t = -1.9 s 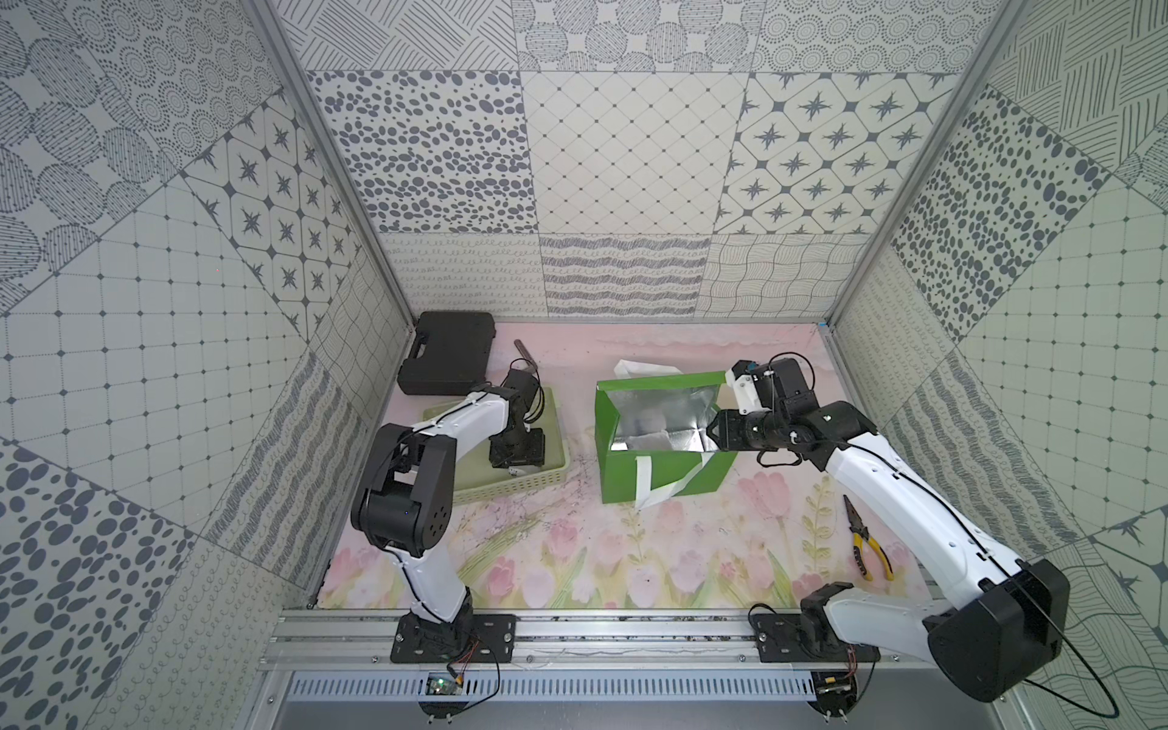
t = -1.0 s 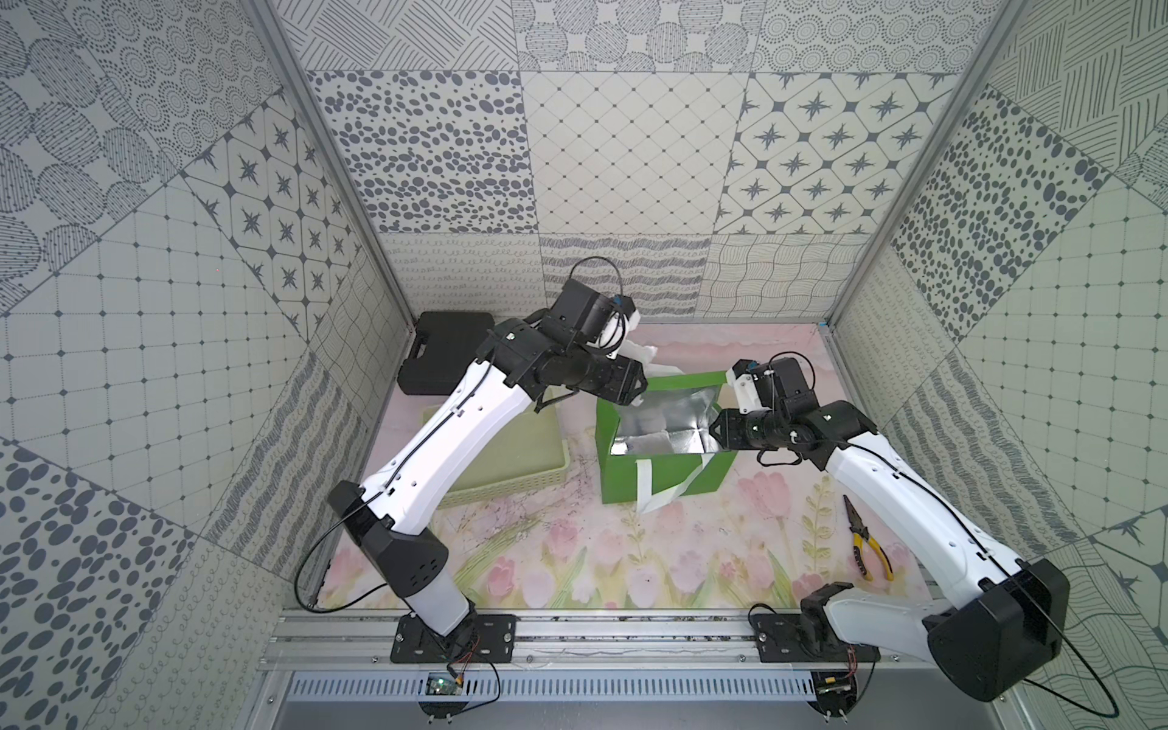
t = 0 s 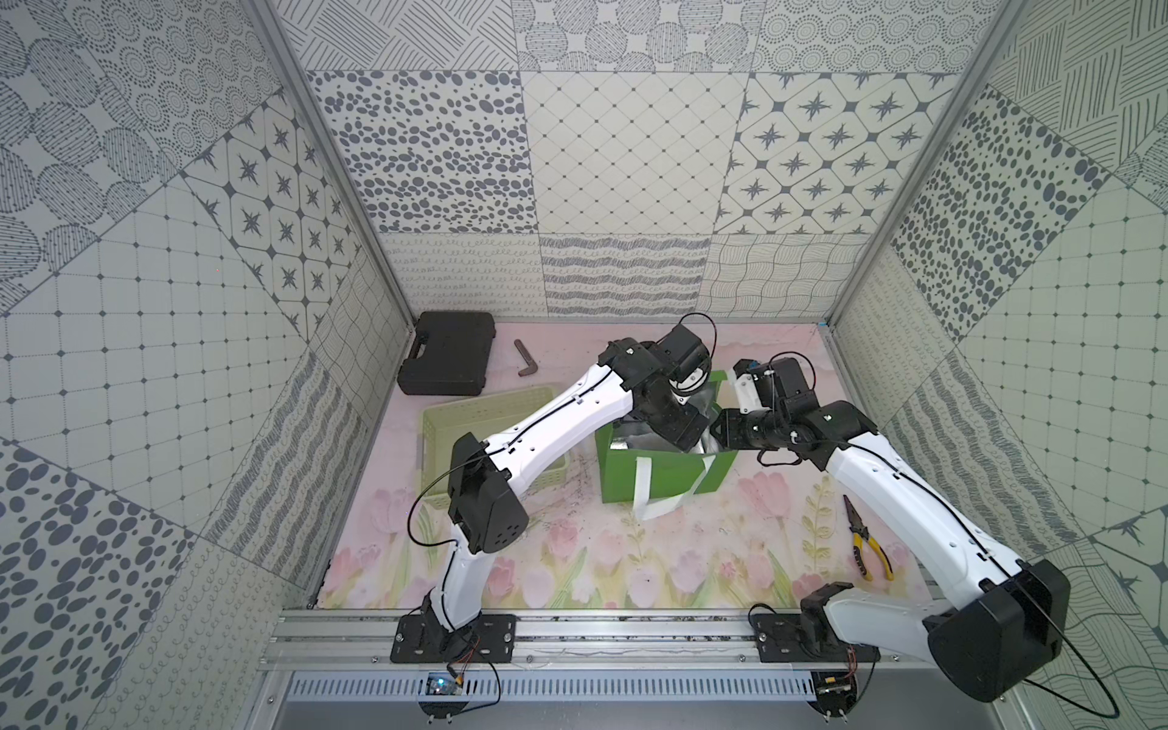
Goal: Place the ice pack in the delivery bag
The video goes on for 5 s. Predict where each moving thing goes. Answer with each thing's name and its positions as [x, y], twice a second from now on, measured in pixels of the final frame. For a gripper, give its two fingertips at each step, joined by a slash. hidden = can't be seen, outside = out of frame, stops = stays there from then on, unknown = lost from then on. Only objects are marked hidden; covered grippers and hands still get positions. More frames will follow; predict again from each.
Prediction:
green insulated delivery bag: [664, 436] [663, 432] [653, 424] stops
left gripper: [690, 451]/[704, 438] [658, 418]/[669, 401] [621, 424]/[629, 406] [617, 420]/[623, 404] [611, 410]/[618, 397] [605, 408]/[611, 397] [599, 402]/[605, 392] [597, 397]/[604, 388] stops
right gripper: [708, 434]/[710, 427] [709, 412]/[710, 404] [697, 378]/[694, 367] [692, 359]/[685, 346] [661, 395]/[653, 381] [632, 395]/[625, 384] [624, 388]/[617, 377] [622, 391]/[614, 380] [616, 394]/[609, 383] [610, 400]/[608, 390] [598, 411]/[606, 402]

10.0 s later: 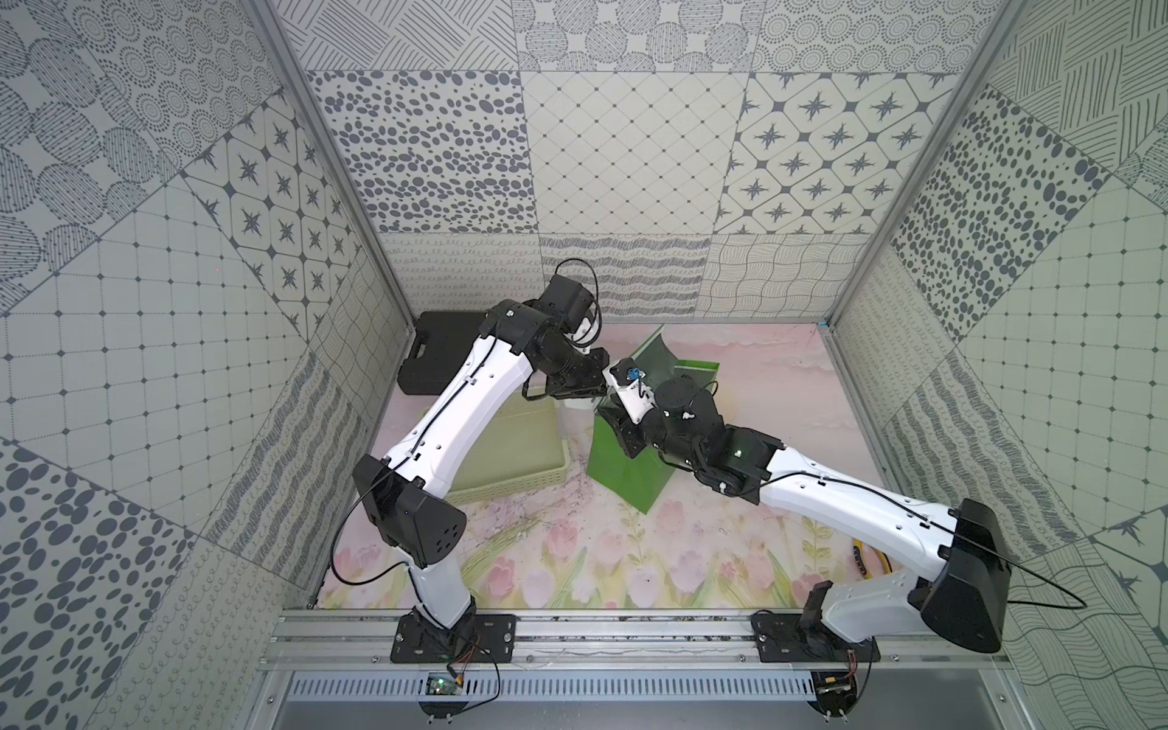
thin white backing strip: [631, 358] [631, 358] [631, 358] [631, 358] [631, 358] [631, 358] hidden hidden hidden [743, 338] hidden
right gripper: [597, 411]/[606, 401] [594, 408]/[603, 400] [595, 405]/[604, 398] [593, 405]/[603, 398] [592, 405]/[601, 398] [598, 405]/[607, 398] [622, 406]/[629, 398] [659, 392]/[665, 383] [708, 363]/[714, 354] [757, 334]/[763, 325] [762, 379]/[768, 367]

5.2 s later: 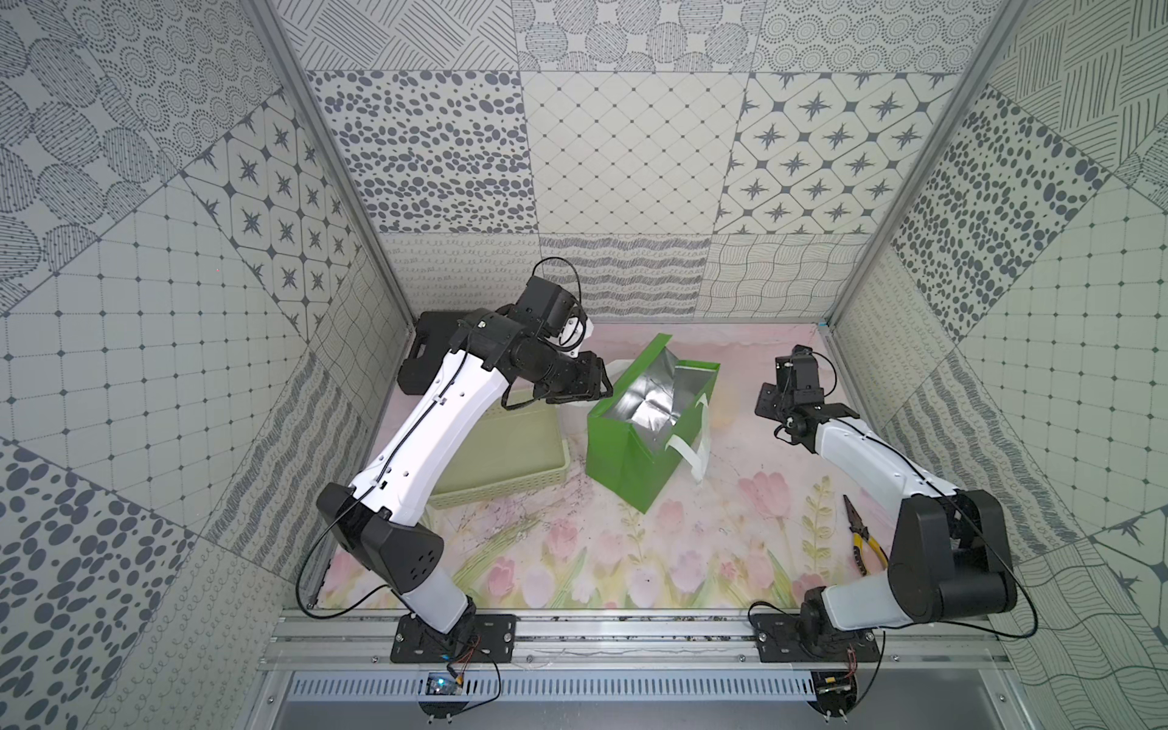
left gripper: [606, 396]/[611, 385] [591, 442]/[600, 429] [605, 455]/[619, 443] [614, 467]/[629, 455] [619, 477]/[634, 465] [629, 484]/[643, 470] [634, 476]/[644, 461] [636, 475]/[645, 459] [642, 479]/[649, 461] [632, 476]/[638, 456] [615, 468]/[624, 450]
right gripper: [757, 412]/[763, 398] [739, 418]/[737, 396] [684, 452]/[691, 440] [651, 466]/[662, 459] [638, 465]/[651, 458] [635, 464]/[648, 456] [639, 465]/[650, 457] [647, 470]/[658, 463] [646, 471]/[657, 464] [661, 463]/[677, 457] [676, 432]/[690, 426]

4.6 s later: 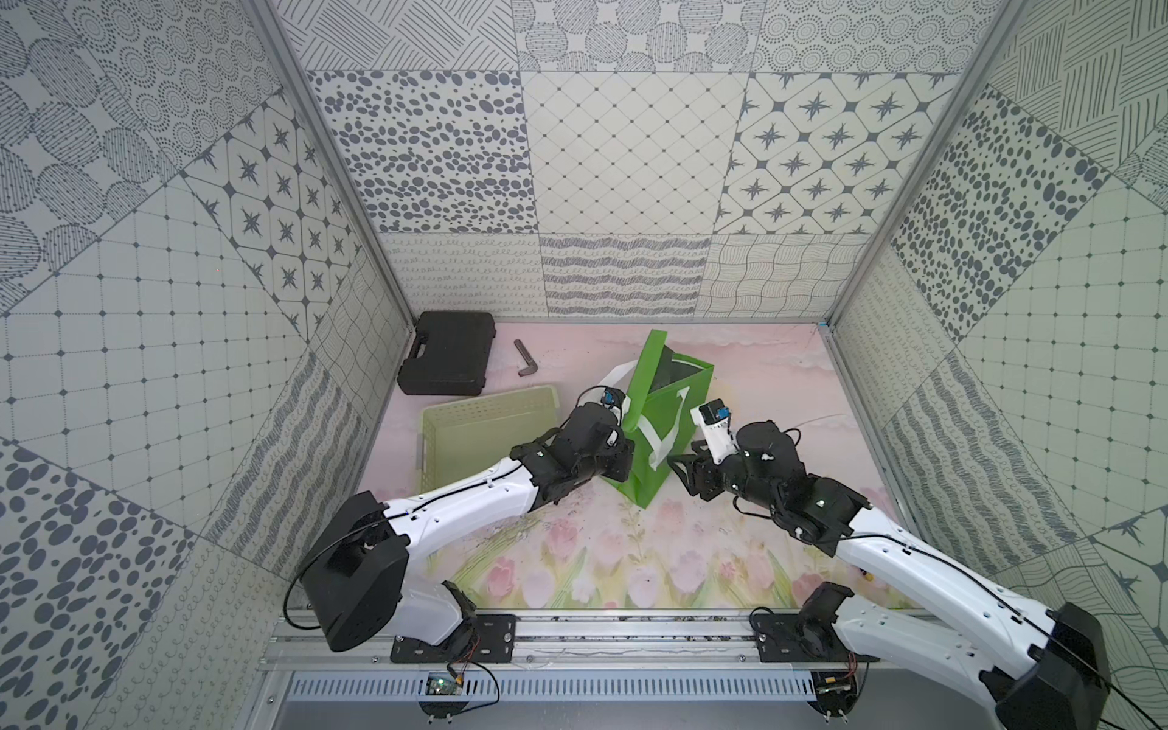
green insulated delivery bag: [657, 418] [652, 423] [650, 430] [650, 441] [652, 454] stops
left gripper: [628, 474]/[633, 454] [610, 466]/[621, 449] [603, 463]/[617, 448] stops
right gripper: [666, 460]/[684, 454] [680, 422]/[693, 416] [685, 410]/[696, 404] [687, 419]/[698, 413] [688, 438]/[702, 431] [689, 427]/[706, 419] [690, 415]/[710, 407] [685, 412]/[711, 396] [685, 417]/[703, 406] [688, 419]/[700, 412] [695, 421]/[707, 415]

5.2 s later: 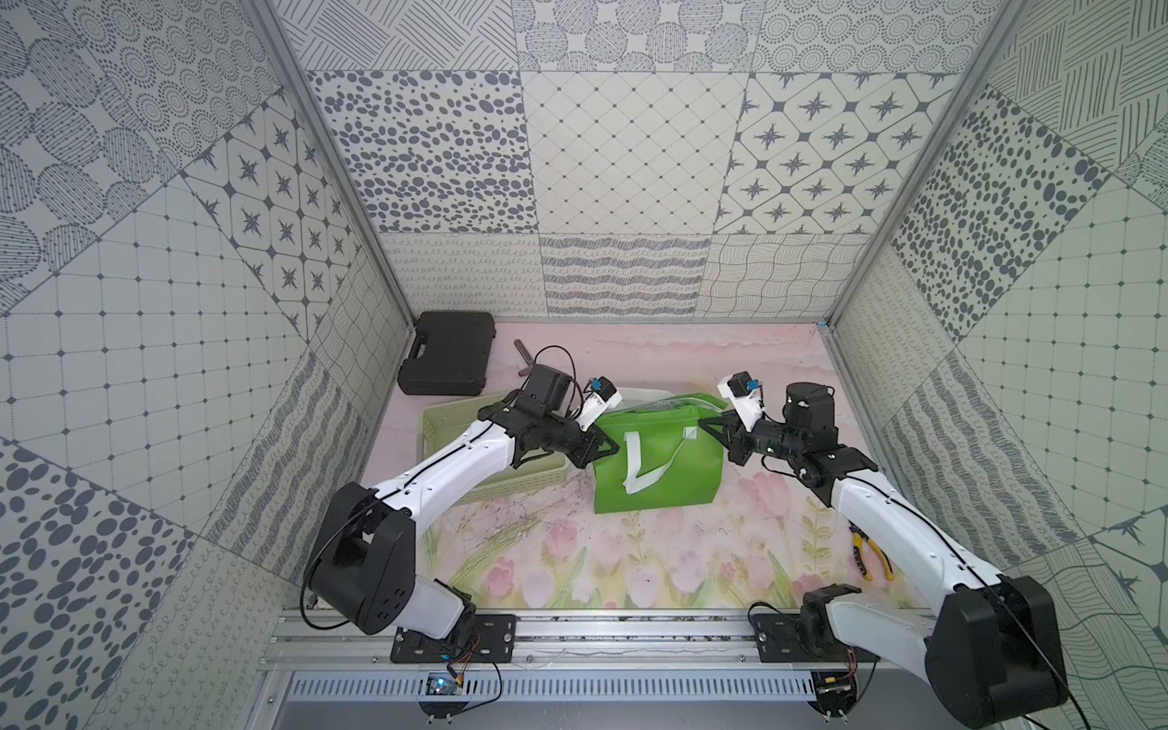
right gripper: [697, 423]/[710, 418] [703, 414]/[723, 391] [652, 389]/[670, 366] [637, 393]/[649, 375] [634, 408]/[643, 394] [631, 422]/[639, 408] [633, 404]/[642, 382] [631, 395]/[641, 373] [626, 414]/[634, 395] [620, 422]/[628, 406] [617, 425]/[626, 411]

